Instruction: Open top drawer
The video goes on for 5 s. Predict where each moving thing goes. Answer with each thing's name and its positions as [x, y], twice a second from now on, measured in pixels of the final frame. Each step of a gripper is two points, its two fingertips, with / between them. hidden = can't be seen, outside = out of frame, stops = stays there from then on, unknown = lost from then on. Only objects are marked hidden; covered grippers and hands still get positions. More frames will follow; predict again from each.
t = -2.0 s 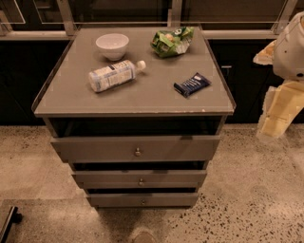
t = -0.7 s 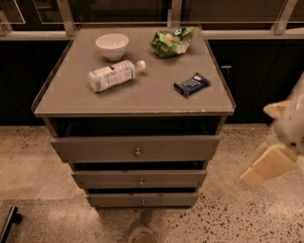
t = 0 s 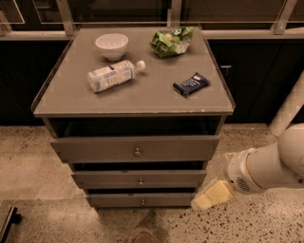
robot gripper with yellow fingers: [194, 206]/[225, 156] [196, 189]/[215, 161] [198, 179]/[209, 164] [200, 171]/[204, 165] [193, 158]/[194, 155] [188, 139]/[189, 136] [183, 128]/[184, 125] [176, 125]/[177, 123] [171, 126]/[172, 124] [170, 127]/[172, 124] [172, 129]/[174, 126]

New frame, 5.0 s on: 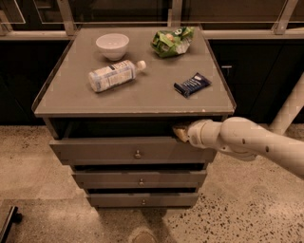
robot gripper with yellow fingers: [172, 129]/[174, 126] [179, 133]/[181, 131] [186, 138]/[188, 135] [190, 139]/[192, 137] [188, 136]/[190, 133] [186, 134]/[187, 131] [183, 135]/[184, 132] [183, 135]/[184, 133] [182, 136]/[184, 134] stops

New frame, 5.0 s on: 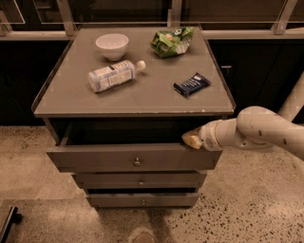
gray top drawer with knob: [136, 149] [135, 152] [135, 153] [135, 154] [135, 154] [135, 154] [135, 155] [135, 157] [134, 161] [134, 163] [134, 165]
robot gripper with yellow fingers: [182, 138]/[183, 136] [182, 141]/[183, 139] [182, 143]/[183, 141] [182, 142]/[183, 140] [180, 139]/[181, 137] [178, 143]/[180, 141] [179, 145]/[180, 143] [183, 149]/[184, 147] [185, 154]/[186, 152] [187, 154]/[189, 151] [190, 154]/[192, 151]

